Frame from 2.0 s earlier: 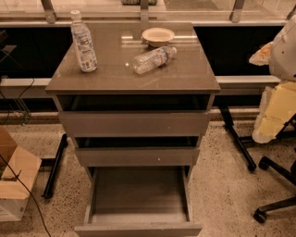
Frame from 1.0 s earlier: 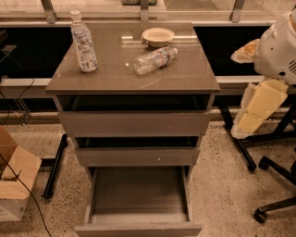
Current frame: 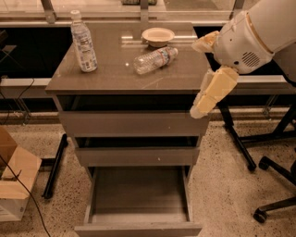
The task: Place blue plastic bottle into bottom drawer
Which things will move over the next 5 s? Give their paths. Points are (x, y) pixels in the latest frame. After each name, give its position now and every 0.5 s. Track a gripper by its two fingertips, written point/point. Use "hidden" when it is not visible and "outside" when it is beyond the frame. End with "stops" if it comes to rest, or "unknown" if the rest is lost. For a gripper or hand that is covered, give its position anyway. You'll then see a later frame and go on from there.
robot gripper with yellow fingers: (194, 114)/(193, 46) (187, 111)/(190, 44) (169, 100)/(179, 38) (150, 87)/(164, 33) (134, 76)/(148, 29) (126, 72)/(137, 28) (121, 69)/(132, 26) (108, 72)/(118, 31) (94, 72)/(105, 32) (85, 69)/(96, 31) (79, 66)/(89, 32)

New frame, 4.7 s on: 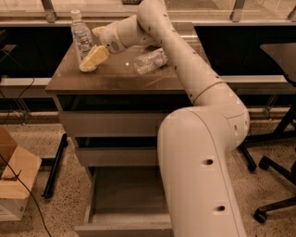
plastic bottle with blue-white label: (84, 44) (84, 44) (88, 42) (93, 40) (98, 37) (105, 46) (112, 55) (122, 89) (129, 120) (134, 142) (136, 147)
robot gripper with yellow fingers: (82, 68)/(93, 31) (77, 65)/(87, 33) (79, 60)/(89, 33) (86, 56)/(94, 33) (92, 51)/(99, 32) (102, 62)/(107, 41) (112, 72)/(114, 50) (121, 105)/(123, 84) (127, 135)/(130, 115) (131, 156)/(135, 138) (133, 160)/(137, 142)

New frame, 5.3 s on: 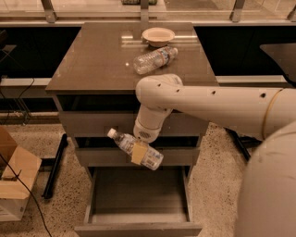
plastic bottle with blue-white label: (137, 150) (141, 156) (145, 162) (140, 165) (134, 168) (133, 169) (132, 170) (127, 176) (122, 187) (120, 196) (119, 203)
robot gripper with yellow fingers: (135, 162)/(138, 145) (140, 168)/(142, 151) (145, 174)/(147, 157) (140, 176)/(142, 160) (132, 179)/(136, 164) (130, 179)/(134, 165) (128, 180)/(132, 166) (123, 185)/(128, 172) (117, 195)/(122, 183) (115, 204)/(120, 193) (114, 211)/(120, 199)

